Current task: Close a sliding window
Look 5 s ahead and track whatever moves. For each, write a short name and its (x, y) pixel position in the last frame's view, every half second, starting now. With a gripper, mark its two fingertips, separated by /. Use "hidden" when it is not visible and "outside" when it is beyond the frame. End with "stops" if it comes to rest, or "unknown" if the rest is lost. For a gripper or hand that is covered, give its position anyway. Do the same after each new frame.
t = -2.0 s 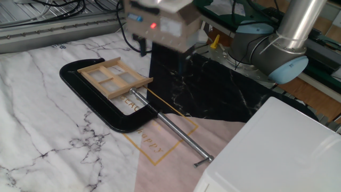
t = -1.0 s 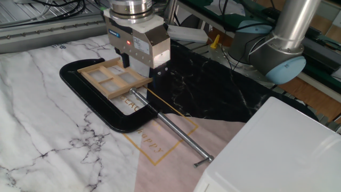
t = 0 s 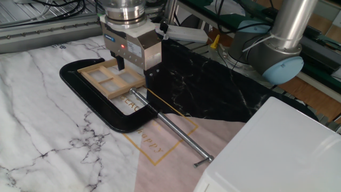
gripper: (141, 77)/(130, 70) (139, 78)/(128, 72) (143, 81)/(127, 73) (146, 80)/(129, 72) (146, 80)/(130, 73) (146, 80)/(130, 73) (146, 80)/(130, 72) (144, 80)/(128, 72) (142, 79)/(126, 70) (141, 81)/(119, 69) (143, 82)/(120, 71)

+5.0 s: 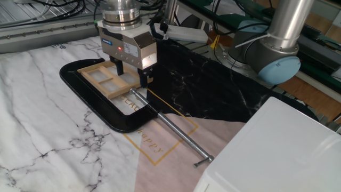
gripper: (143, 82)/(121, 72) (150, 84)/(124, 72) (150, 84)/(125, 72) (151, 82)/(126, 71) (149, 81)/(128, 72) (147, 81)/(126, 71) (145, 80)/(124, 71) (143, 81)/(122, 70) (146, 83)/(125, 69) (149, 82)/(127, 68) (150, 86)/(129, 73)

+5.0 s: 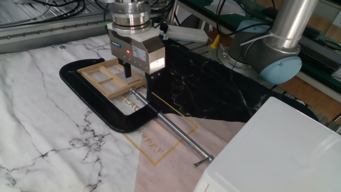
gripper: (150, 86)/(129, 74) (152, 88)/(130, 77) (155, 88)/(133, 78) (156, 88)/(134, 78) (157, 88)/(135, 79) (156, 88)/(134, 79) (156, 89)/(134, 77) (156, 91)/(134, 78) (156, 91)/(134, 79) (154, 90)/(132, 78) (150, 89)/(128, 76)

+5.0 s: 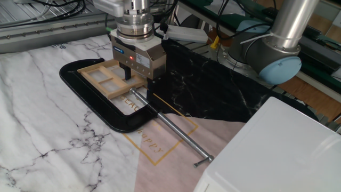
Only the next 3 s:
gripper: (151, 89)/(129, 77) (146, 87)/(125, 74) (142, 87)/(120, 72) (142, 89)/(121, 74) (146, 83)/(124, 68) (112, 57)/(107, 53) (80, 57)/(78, 56)

